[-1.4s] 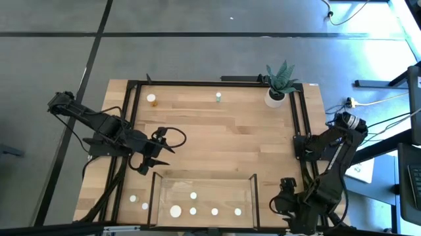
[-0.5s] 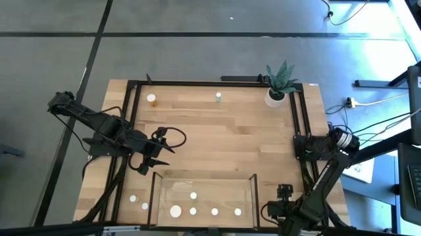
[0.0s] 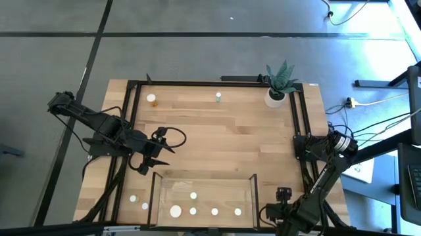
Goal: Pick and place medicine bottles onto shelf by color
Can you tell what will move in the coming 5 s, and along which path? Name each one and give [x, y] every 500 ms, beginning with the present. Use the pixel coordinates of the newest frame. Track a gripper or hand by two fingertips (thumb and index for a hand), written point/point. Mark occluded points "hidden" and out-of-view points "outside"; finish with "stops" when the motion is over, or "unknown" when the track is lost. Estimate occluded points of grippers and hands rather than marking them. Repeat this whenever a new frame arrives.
robot's right gripper: [278, 221]/[278, 201] [278, 223]/[278, 203] [278, 219]/[278, 199] [278, 215]/[278, 198] [277, 212]/[278, 203] [271, 208]/[272, 200] [271, 202]/[272, 194] [275, 183]/[278, 175] [261, 159]/[264, 151] [229, 147]/[232, 139] [221, 146]/[224, 139]

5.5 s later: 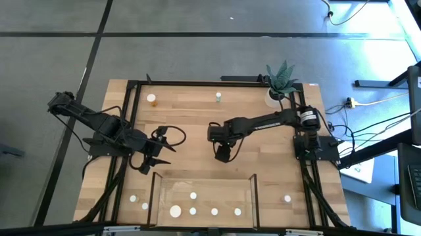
robot's left gripper: [176, 152]/[171, 163] [176, 152]/[171, 163] [176, 152]/[171, 163] [176, 152]/[171, 163] [176, 152]/[171, 163] [176, 152]/[171, 163] [176, 152]/[171, 163] [189, 143]/[188, 154] [206, 133]/[205, 144] [212, 135]/[211, 145] [214, 133]/[213, 142]
robot's right gripper: [223, 151]/[225, 144] [222, 151]/[224, 144] [221, 151]/[224, 144] [220, 152]/[223, 143] [220, 152]/[223, 143] [221, 151]/[224, 141] [225, 145]/[228, 134] [235, 142]/[237, 130] [241, 151]/[241, 138] [240, 156]/[239, 143] [240, 156]/[239, 143]

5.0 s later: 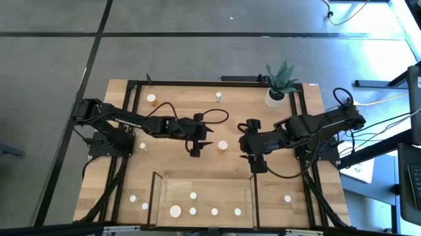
robot's left gripper: [214, 133]/[213, 142] [219, 133]/[218, 143] [220, 136]/[219, 147] [220, 134]/[220, 151] [223, 136]/[223, 152] [224, 137]/[224, 153] [223, 138]/[224, 153] [224, 140]/[225, 153] [225, 142]/[225, 152] [225, 144]/[225, 152] [221, 145]/[221, 153]

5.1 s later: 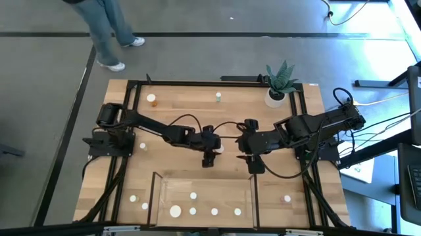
orange bottle with white cap: [219, 149] hidden hidden [195, 162] [186, 176] [179, 188] [179, 188] [180, 189] stops
human hand: outside outside outside outside outside outside outside outside [49, 13]/[52, 18] [55, 29]/[57, 36] outside
robot's left gripper: [221, 146]/[221, 154] [209, 153]/[210, 162] [206, 153]/[207, 162] [199, 155]/[200, 164] [189, 174]/[189, 184] [181, 184]/[181, 194] [183, 183]/[183, 193] [181, 185]/[182, 195] [180, 185]/[180, 195] stops
robot's right gripper: [237, 157]/[236, 143] [237, 157]/[236, 143] [240, 168]/[236, 154] [244, 175]/[238, 161] stops

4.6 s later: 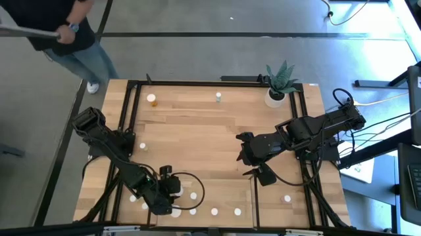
human hand: [56, 33]/[59, 40] outside outside outside [62, 49]/[68, 56] outside outside outside outside outside outside
robot's left gripper: [179, 187]/[179, 197] [180, 188]/[180, 198] [180, 186]/[180, 199] [179, 188]/[180, 203] [180, 187]/[178, 203] [184, 171]/[183, 187] [180, 164]/[180, 179] [179, 169]/[178, 184] [179, 173]/[178, 188] [183, 163]/[184, 178] [174, 129]/[180, 143]

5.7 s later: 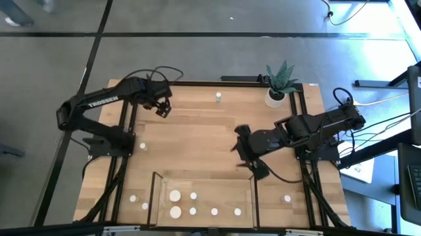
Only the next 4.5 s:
robot's left gripper: [149, 102]/[161, 109] [147, 101]/[158, 107] [144, 103]/[155, 110] [147, 98]/[158, 103] [144, 99]/[156, 102] stops
robot's right gripper: [236, 166]/[231, 152] [228, 136]/[227, 122] [227, 125]/[228, 112] [227, 124]/[228, 111] [225, 123]/[226, 110] stops

